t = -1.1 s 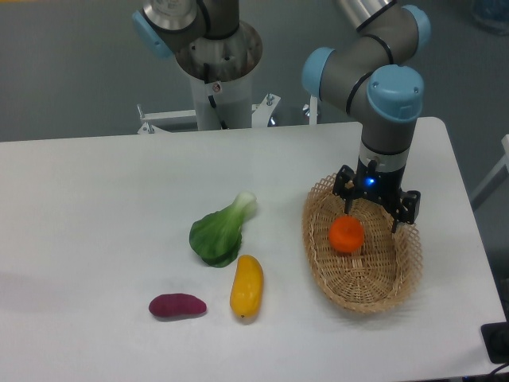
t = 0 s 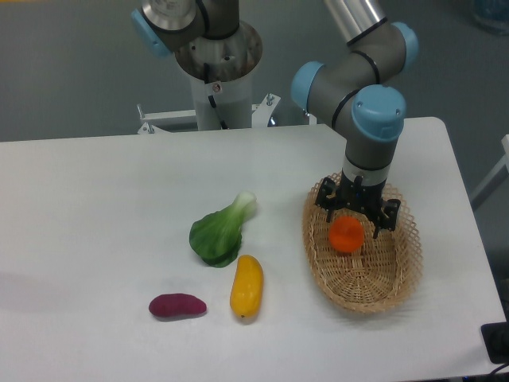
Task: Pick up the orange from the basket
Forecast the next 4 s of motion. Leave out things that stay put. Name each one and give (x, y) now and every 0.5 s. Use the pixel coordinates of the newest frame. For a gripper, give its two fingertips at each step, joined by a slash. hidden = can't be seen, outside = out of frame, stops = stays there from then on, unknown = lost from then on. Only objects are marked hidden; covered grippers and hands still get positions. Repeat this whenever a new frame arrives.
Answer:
orange: (347, 235) (347, 235) (347, 235) (347, 235) (347, 236) (370, 246) (346, 254) (307, 250) (302, 248)
gripper: (374, 234)/(331, 220) (364, 236)/(323, 222) (369, 243)/(328, 228) (367, 238)/(327, 223) (360, 238)/(336, 230) (386, 247)/(361, 239) (359, 256)/(329, 250) (318, 248)/(288, 241) (319, 250)/(289, 243)

